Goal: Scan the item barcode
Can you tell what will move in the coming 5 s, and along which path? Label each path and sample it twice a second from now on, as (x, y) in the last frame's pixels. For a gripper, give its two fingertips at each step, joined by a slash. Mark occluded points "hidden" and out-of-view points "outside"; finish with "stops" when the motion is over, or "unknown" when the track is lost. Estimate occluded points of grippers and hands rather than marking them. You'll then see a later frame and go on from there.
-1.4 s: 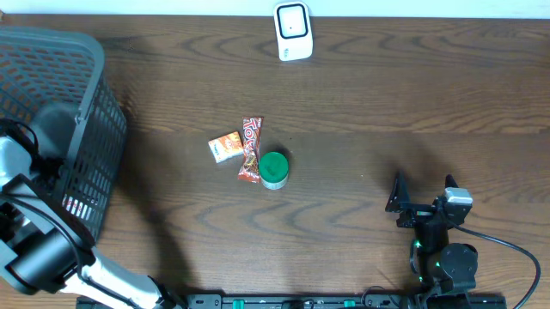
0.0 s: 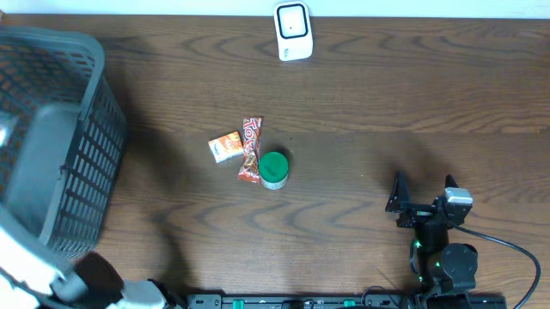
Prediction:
white Panadol box: (2, 129) (141, 83) (278, 104) (321, 139) (327, 155) (324, 161) stops
left gripper: outside (141, 74)/(130, 98) (288, 106)/(269, 109) (328, 146)/(311, 134) (329, 164)/(319, 146) (337, 140)/(318, 137) outside outside outside (53, 167)/(52, 194) (53, 167)/(52, 194)
right gripper: (399, 173)/(449, 175) (399, 173)/(449, 175) (399, 173)/(449, 175) (399, 173)/(449, 175) (399, 173)/(449, 175) (399, 173)/(449, 175) (399, 173)/(449, 175) (388, 178)/(436, 177) (369, 187)/(413, 179) (349, 188)/(387, 175) (327, 168)/(347, 153)

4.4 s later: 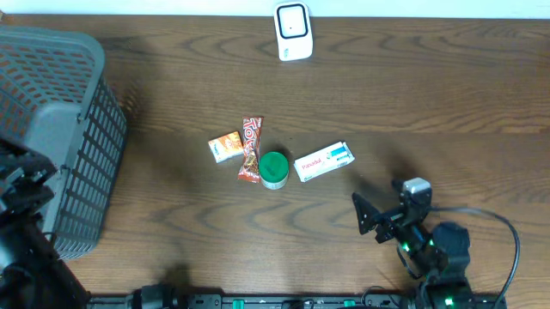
white Panadol box: (324, 161) (324, 161) (324, 161) (324, 161) (324, 166) (321, 175) (320, 178) (319, 179) (321, 178) (324, 178) (323, 192)
right gripper: (354, 194)/(395, 181) (327, 167)/(354, 153) (325, 172)/(318, 152) (341, 143)/(338, 133) (343, 157)/(340, 148) (340, 176)/(338, 167) (325, 176)/(332, 169) (307, 170)/(325, 165) (309, 174)/(330, 170) (312, 178)/(336, 176) (312, 190)/(330, 184)

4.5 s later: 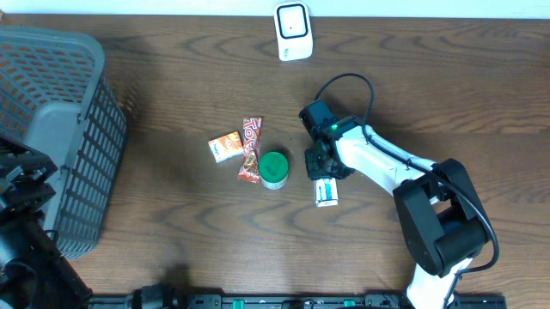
white Panadol box: (324, 178) (323, 192) (323, 197) (320, 188) (316, 153) (314, 98) (317, 40) (315, 14) (305, 11) (293, 16) (294, 25)
left gripper: (53, 167)/(52, 194) (53, 167)/(52, 194) (53, 167)/(52, 194) (55, 167)/(53, 193) (61, 168)/(58, 193) (65, 169)/(61, 193) (65, 169)/(62, 193) (66, 175)/(77, 200) (68, 184)/(103, 211) (93, 229)/(126, 262) (99, 240)/(131, 275)
right gripper: (312, 178)/(336, 176) (312, 190)/(330, 184) (311, 193)/(326, 186) (308, 183)/(323, 178) (305, 146)/(320, 142) (304, 92)/(319, 89) (307, 36)/(323, 33) (304, 14)/(318, 8) (294, 15)/(303, 4) (286, 24)/(292, 9) (287, 33)/(292, 17)

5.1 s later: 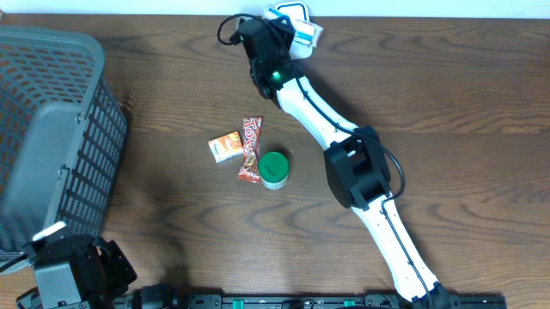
white Panadol box: (295, 27) (365, 71) (437, 115) (526, 159) (521, 188) stops
small white jar with green lid: (273, 170) (273, 170) (273, 170) (273, 170) (273, 170) (273, 170) (273, 170) (273, 170) (275, 172) (292, 158) hidden
right gripper: (288, 35)/(293, 19) (357, 69)/(367, 61) (427, 103)/(443, 101) (507, 151)/(529, 160) (507, 158)/(535, 168) (406, 149)/(449, 157) (305, 139)/(363, 146) (256, 145)/(316, 160) (256, 160)/(299, 177) (273, 159)/(309, 160) (281, 144)/(311, 138)

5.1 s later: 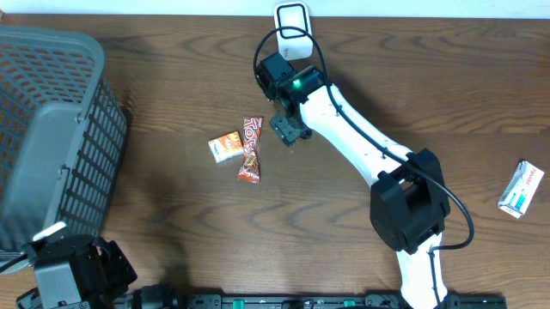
small white jar with green lid: hidden hidden (307, 105) (308, 108) (310, 112) (313, 121) (312, 129) stops
right gripper: (281, 140)/(308, 135) (292, 109)/(330, 123) (299, 86)/(346, 115) (296, 93)/(336, 122) (293, 101)/(326, 128) (292, 117)/(324, 137) (291, 134)/(332, 141) (283, 134)/(337, 138) (285, 128)/(339, 134) (287, 129)/(335, 135) (289, 131)/(331, 137)

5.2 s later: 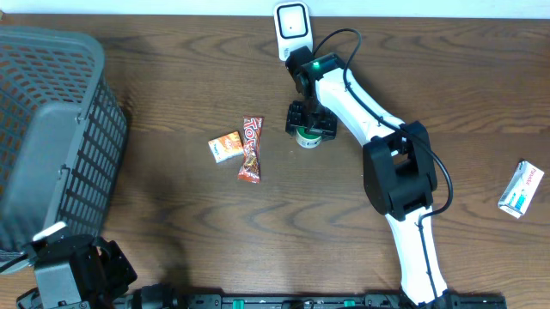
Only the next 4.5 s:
small white jar with green lid: (309, 131) (309, 138) (302, 142) (291, 131) (277, 87) (277, 30) (284, 19) (286, 17) hidden (398, 60)
right gripper: (290, 132)/(330, 138) (292, 139)/(327, 144) (286, 142)/(320, 146) (274, 133)/(308, 134) (262, 90)/(293, 89) (265, 33)/(290, 31) (272, 21)/(298, 19) (275, 21)/(300, 17) (309, 39)/(334, 37) (381, 64)/(414, 67)

